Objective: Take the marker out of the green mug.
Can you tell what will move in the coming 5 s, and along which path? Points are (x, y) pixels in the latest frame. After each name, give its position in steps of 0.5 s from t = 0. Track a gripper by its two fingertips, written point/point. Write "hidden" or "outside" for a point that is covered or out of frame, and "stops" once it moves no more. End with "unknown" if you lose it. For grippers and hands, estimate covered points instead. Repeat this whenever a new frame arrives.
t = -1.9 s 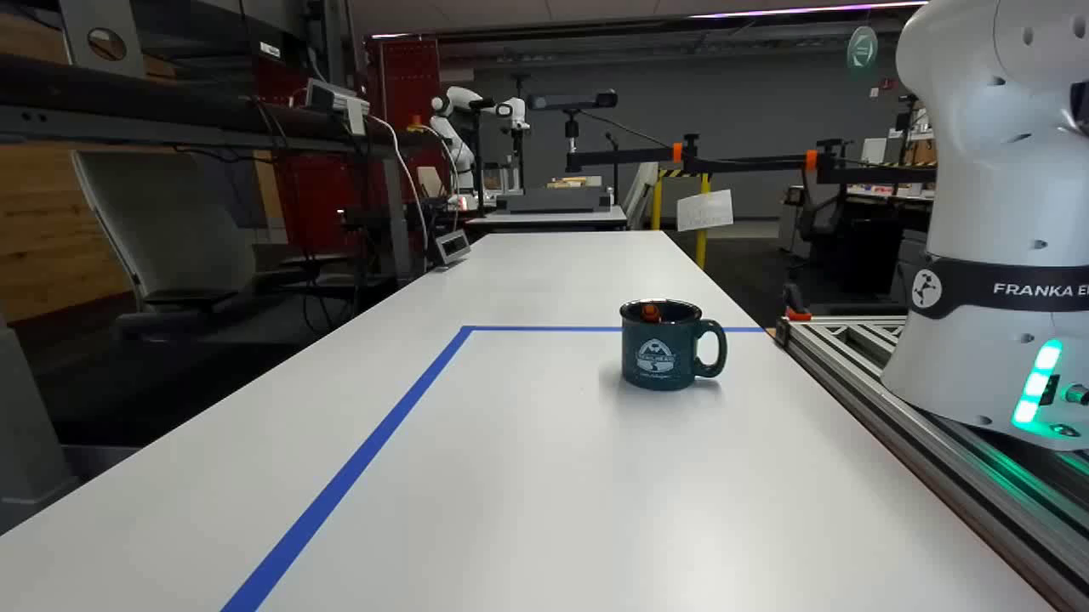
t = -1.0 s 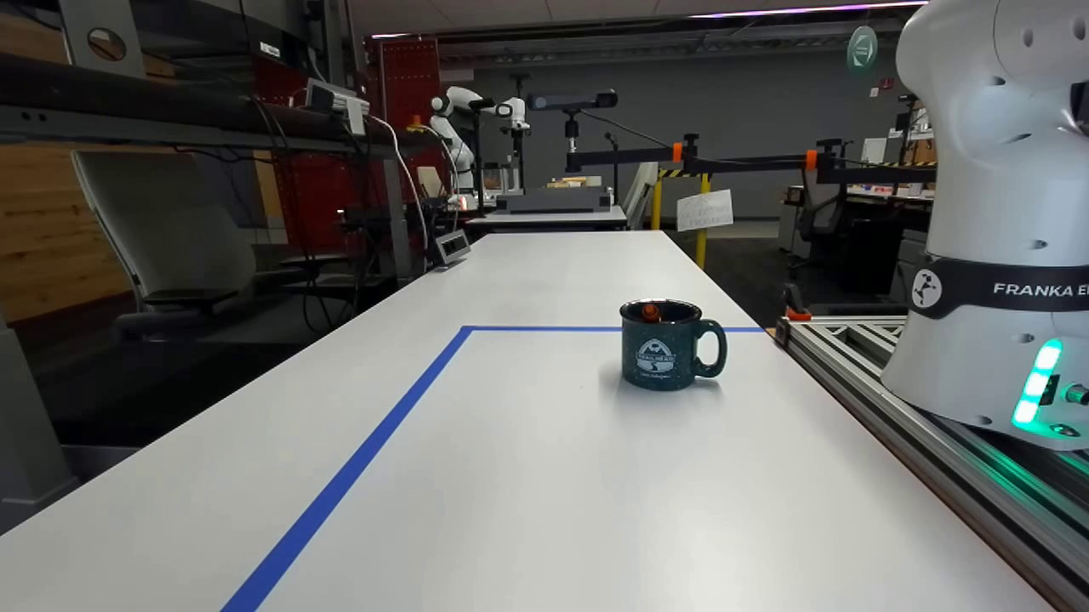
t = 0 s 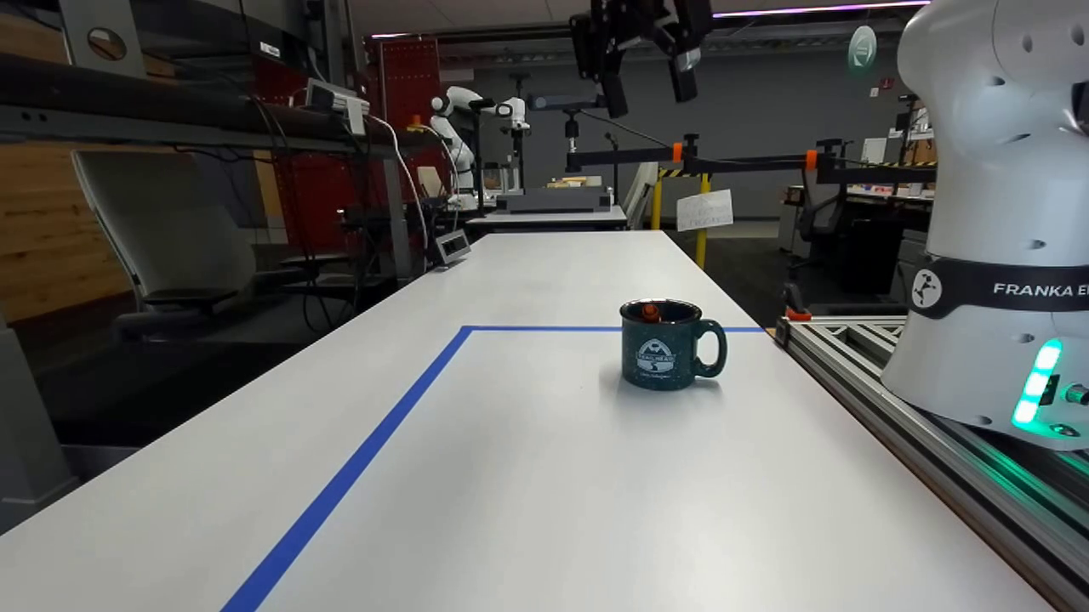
gripper: (620, 117)/(683, 103) (625, 167)/(684, 166) (629, 184)/(687, 188) (630, 195)/(688, 199) (603, 214)/(659, 222) (600, 234)/(655, 242) (605, 247)/(661, 255) (606, 255)/(659, 267) (622, 266)/(671, 281) (634, 277)/(680, 296) (630, 288)/(673, 307)

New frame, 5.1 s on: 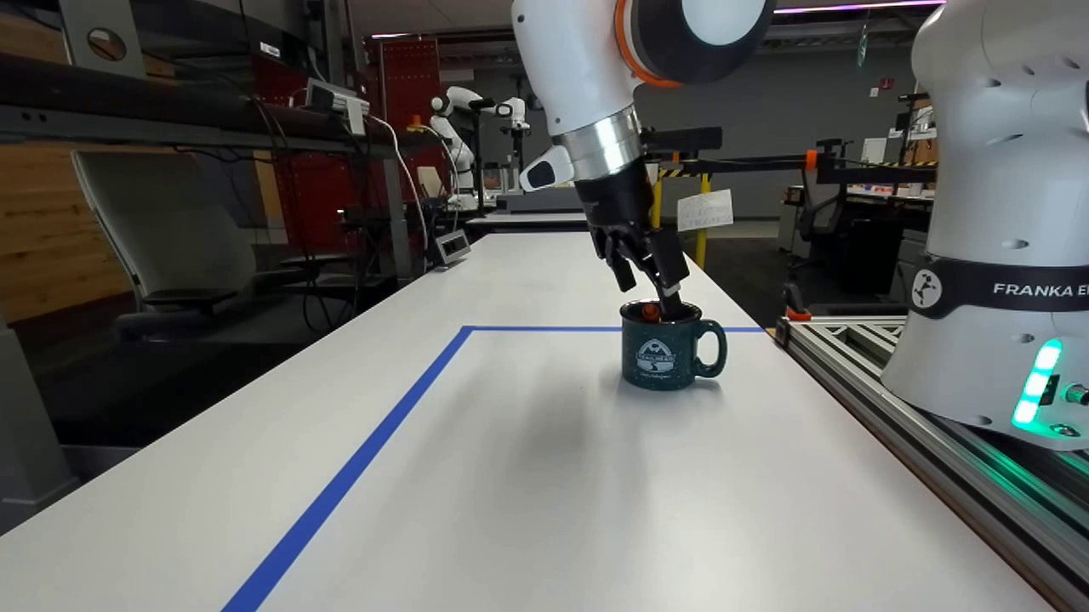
red-capped marker: (660, 337) (659, 337) (657, 337) (657, 335) (667, 309) (660, 271) (636, 243) (574, 231) (561, 280) (576, 310) (590, 340)
gripper: (628, 289)/(670, 309) (633, 306)/(657, 319) (638, 312)/(648, 318) (636, 311)/(644, 316) (654, 289)/(664, 292) (658, 249)/(669, 251) (623, 209)/(635, 212) (565, 198)/(577, 203) (555, 258)/(569, 261) (562, 303)/(577, 305) (577, 336)/(592, 336)

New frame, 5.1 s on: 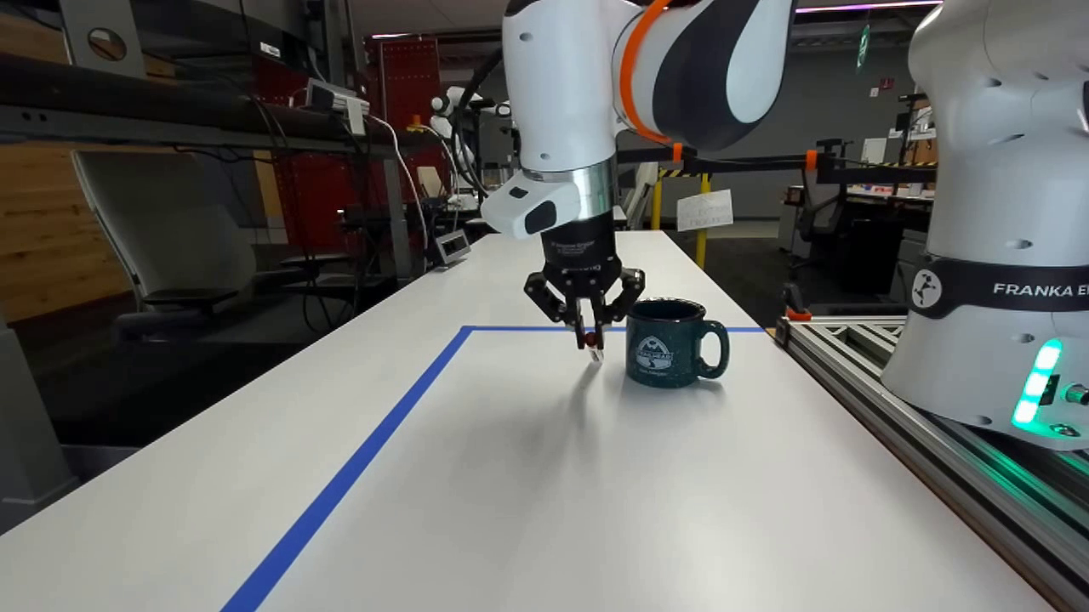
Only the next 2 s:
red-capped marker: (594, 348) (603, 364) (599, 386) (591, 386) (584, 386)
gripper: (582, 344)/(596, 344) (592, 361)/(608, 361) (577, 346)/(622, 344) (563, 292)/(636, 290) (589, 246)/(652, 248)

